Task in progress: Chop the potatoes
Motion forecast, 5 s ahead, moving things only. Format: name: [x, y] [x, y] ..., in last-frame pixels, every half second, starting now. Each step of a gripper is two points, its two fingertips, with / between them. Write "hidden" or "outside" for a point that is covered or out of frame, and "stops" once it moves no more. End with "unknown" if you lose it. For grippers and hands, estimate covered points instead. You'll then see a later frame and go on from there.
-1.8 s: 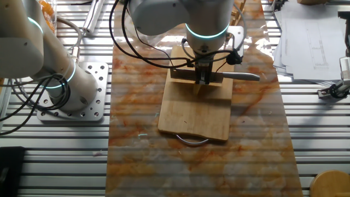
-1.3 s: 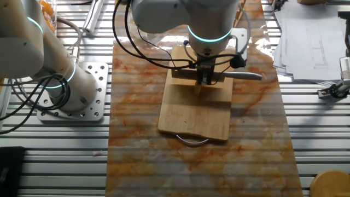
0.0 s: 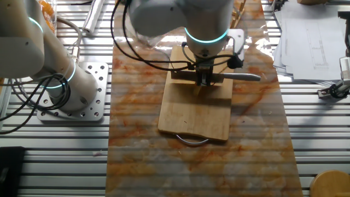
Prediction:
steel cleaver: [212, 76] [212, 76] [212, 77] [212, 78] [215, 81] [220, 83] [225, 85] [230, 87] [235, 89] [240, 91] [245, 93]
gripper: [203, 80]/[203, 80] [203, 78]/[203, 78] [204, 80]/[204, 80] [203, 82]/[203, 82] [201, 82]/[201, 82] [202, 82]/[202, 82] [205, 82]/[205, 83] [213, 85]/[213, 85] [225, 88]/[225, 89] [239, 93]/[239, 94] [254, 100]/[254, 100]

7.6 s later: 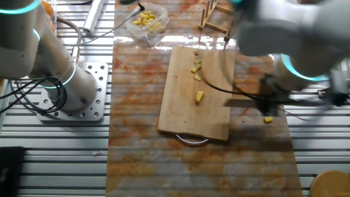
steel cleaver: [272, 103] [242, 92] [206, 77] [202, 77] [201, 76] [205, 81] [208, 84] stops
gripper: [254, 105]/[254, 105] [228, 93]/[228, 93] [199, 81]/[199, 81] [189, 79]/[189, 79] [192, 79]/[192, 79] [198, 85]/[198, 86] [200, 88]/[200, 88] stops

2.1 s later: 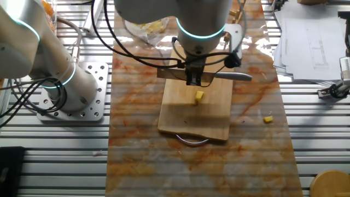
steel cleaver: [201, 75] [206, 83] [209, 85] stops
gripper: [193, 79]/[193, 80] [198, 85]/[198, 86] [201, 88]/[201, 88] stops

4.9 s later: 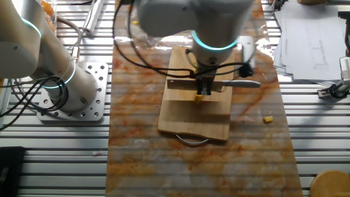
steel cleaver: [210, 85] [213, 87] [212, 86] [211, 86] [211, 87] [209, 91] stops

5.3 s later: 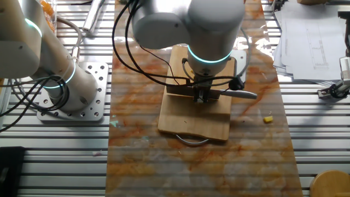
steel cleaver: [208, 92] [207, 93] [206, 95] [209, 99] [209, 100] [208, 101] [207, 102] [206, 102] [207, 104] [208, 107] [208, 107]
peeled potato strip: hidden hidden [196, 107] [196, 108] [196, 108] hidden hidden [195, 115] hidden hidden hidden
gripper: [200, 96]/[200, 96] [198, 101]/[198, 101] [196, 98]/[196, 99] [199, 101]/[199, 102] [200, 103]/[200, 104] [201, 105]/[201, 105] [200, 105]/[200, 105] [197, 106]/[197, 106] [198, 109]/[198, 109] stops

